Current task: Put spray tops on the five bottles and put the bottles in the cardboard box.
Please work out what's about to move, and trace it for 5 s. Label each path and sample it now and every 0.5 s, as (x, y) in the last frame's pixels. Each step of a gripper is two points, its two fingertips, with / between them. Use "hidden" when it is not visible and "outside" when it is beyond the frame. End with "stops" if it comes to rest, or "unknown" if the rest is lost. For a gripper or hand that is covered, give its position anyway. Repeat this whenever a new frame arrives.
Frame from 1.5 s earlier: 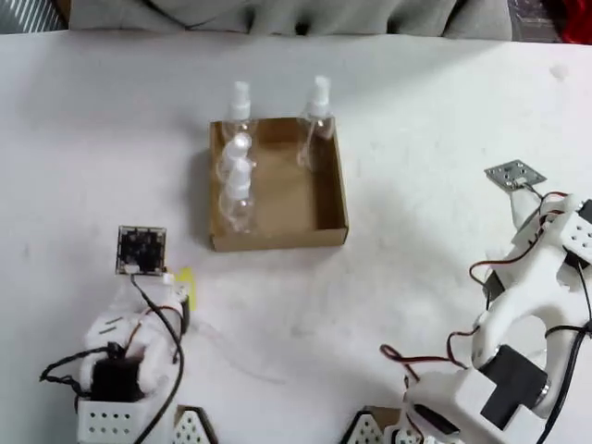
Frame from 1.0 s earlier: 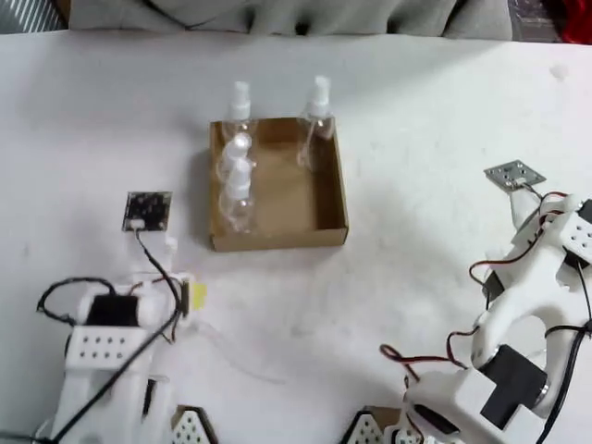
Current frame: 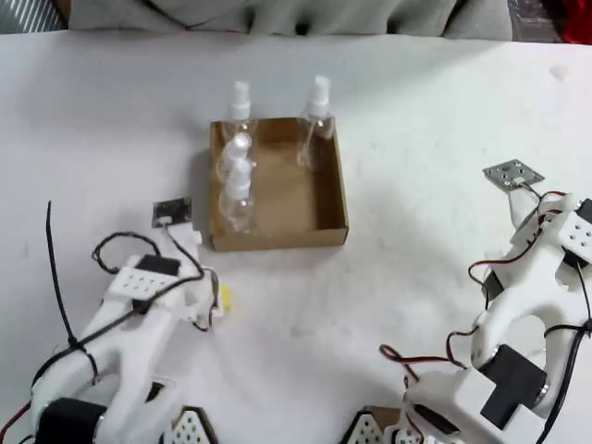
clear plastic bottle: hidden hidden hidden (462, 196) (465, 175) (400, 168) (337, 216) (275, 263) (225, 301) stops
white spray top with tube: (206, 326) hidden hidden hidden hidden (125, 222) (96, 184) (67, 146) (52, 121) (90, 149) (129, 178)
left gripper: (192, 298)/(228, 301) (188, 273)/(216, 274) (183, 248)/(204, 248) (178, 241)/(198, 240) (170, 227)/(191, 226) (114, 212)/(141, 205) (82, 174)/(112, 164) (51, 135)/(84, 122) (33, 110)/(69, 95) (71, 137)/(107, 123) (109, 164)/(146, 152)
right gripper: (485, 282)/(520, 301) (487, 266)/(524, 283) (490, 250)/(529, 265) (441, 200)/(486, 205) (439, 171)/(488, 176) (368, 157)/(425, 154) (306, 211)/(353, 194) (244, 266)/(281, 233) (194, 309)/(223, 266) stops

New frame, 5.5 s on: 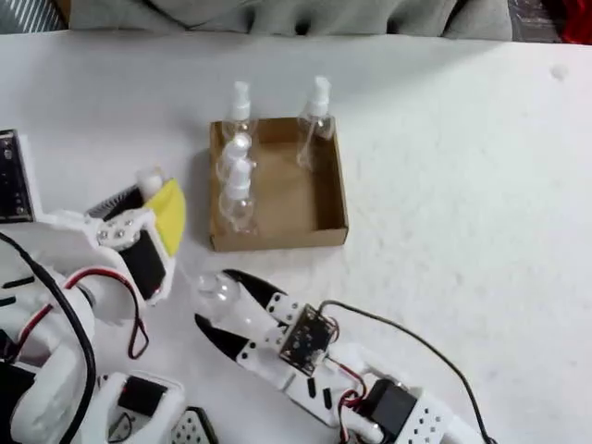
clear plastic bottle: (226, 304) (227, 305) (227, 305) (227, 305) (228, 305) (231, 306) (234, 308) (246, 296) (264, 276) (282, 255) (295, 211)
white spray top with tube: (157, 199) (166, 214) (171, 235) (167, 243) (175, 246) (194, 254) (207, 265) (222, 257) (245, 238) (267, 218) (300, 171)
left gripper: (141, 186)/(175, 178) (148, 201)/(184, 193) (153, 221)/(191, 214) (147, 228)/(187, 221) (158, 229)/(195, 223) (178, 238)/(214, 235) (193, 248)/(227, 252) (191, 251)/(231, 260) (183, 249)/(234, 263) (175, 248)/(238, 266) (186, 243)/(195, 246)
right gripper: (194, 314)/(223, 270) (195, 314)/(224, 271) (195, 314)/(224, 271) (196, 314)/(224, 271) (197, 315)/(225, 271) (199, 317)/(227, 272) (201, 319)/(230, 271) (213, 304)/(244, 260) (232, 278)/(267, 241) (250, 253)/(289, 222) (266, 205)/(318, 183)

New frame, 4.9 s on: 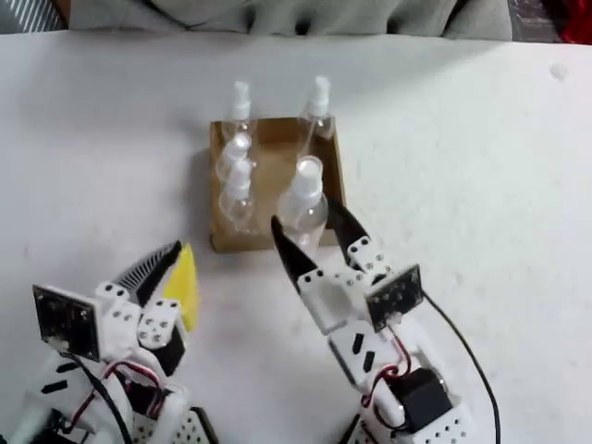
clear plastic bottle: (302, 222) (268, 169) (212, 174) (212, 192) (213, 193) (202, 211) (228, 214) (277, 195) (320, 191) (338, 199) (335, 190)
white spray top with tube: (307, 182) (272, 124) (214, 109) (200, 130) (206, 130) (226, 162) (269, 184) (321, 181) (352, 179) hidden hidden
left gripper: (179, 241)/(189, 242) (215, 254)/(220, 260) (228, 262)/(233, 266) (229, 264)/(238, 271) (229, 265)/(239, 271) (229, 265)/(239, 271) (225, 259)/(234, 265) (219, 251)/(226, 255) (206, 241)/(213, 243) (191, 240)/(198, 242) (188, 253)/(196, 254)
right gripper: (274, 216)/(326, 196) (237, 164)/(290, 132) (179, 162)/(231, 134) (177, 192)/(230, 162) (174, 195)/(230, 167) (169, 214)/(231, 189) (202, 215)/(265, 197) (259, 191)/(315, 182) (300, 190)/(351, 181) (310, 206)/(355, 190) (308, 196)/(352, 183)

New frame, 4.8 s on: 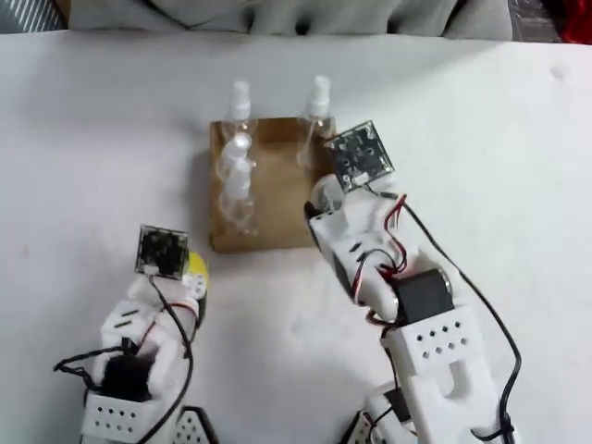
clear plastic bottle: (335, 195) (336, 183) (333, 173) (329, 170) (326, 172) (324, 176) (322, 181) (321, 184) hidden hidden hidden
left gripper: (187, 251)/(194, 252) (190, 257)/(198, 258) (191, 259)/(199, 261) stops
right gripper: (307, 203)/(352, 188) (310, 187)/(353, 175) (308, 177)/(351, 166) (305, 173)/(346, 162) (302, 176)/(343, 165) (300, 181)/(340, 169) (297, 185)/(338, 173) (294, 188)/(338, 174) (294, 187)/(339, 173) (289, 189)/(339, 172) (299, 199)/(346, 182)

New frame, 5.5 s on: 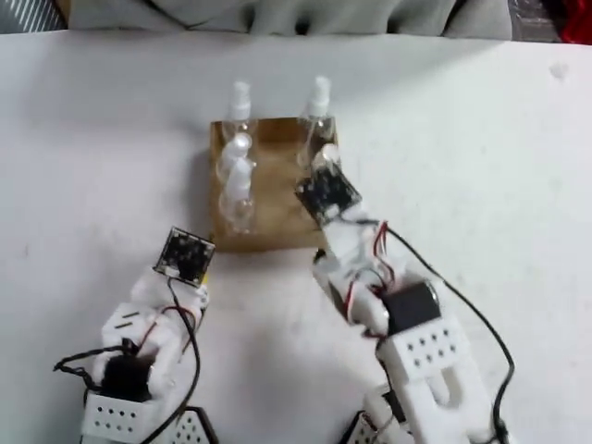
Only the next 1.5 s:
left gripper: (193, 263)/(201, 265) (191, 264)/(198, 267) (188, 270)/(196, 273) (185, 285)/(192, 287)
right gripper: (320, 250)/(357, 231) (337, 285)/(364, 270) (350, 307)/(369, 296) (355, 309)/(370, 303)

